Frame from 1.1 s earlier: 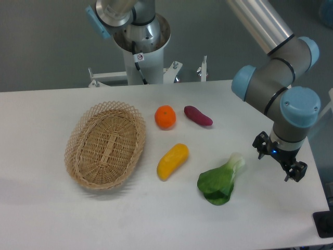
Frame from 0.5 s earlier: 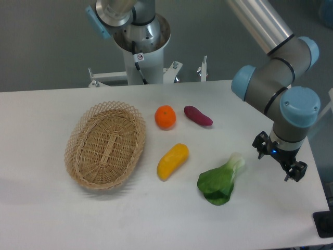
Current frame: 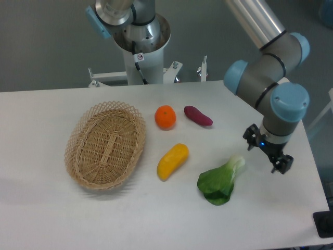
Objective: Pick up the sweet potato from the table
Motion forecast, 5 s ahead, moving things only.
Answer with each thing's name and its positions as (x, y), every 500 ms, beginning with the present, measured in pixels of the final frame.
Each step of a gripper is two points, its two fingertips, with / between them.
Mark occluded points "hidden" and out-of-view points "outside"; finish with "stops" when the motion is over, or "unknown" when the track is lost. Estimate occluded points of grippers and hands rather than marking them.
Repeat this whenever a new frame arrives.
purple sweet potato: (198, 116) (198, 116) (198, 116) (198, 116) (197, 117) (196, 118) (195, 119) (204, 122) (222, 130) (245, 143) (261, 155)
gripper: (275, 170)/(253, 149) (254, 160)/(235, 138) (232, 141)/(223, 118) (217, 135)/(210, 112) (206, 129)/(201, 107) (203, 127)/(198, 107) (203, 122)/(201, 113) (212, 125)/(209, 116) (232, 131)/(227, 123) (255, 140)/(248, 133) (273, 154)/(264, 148)

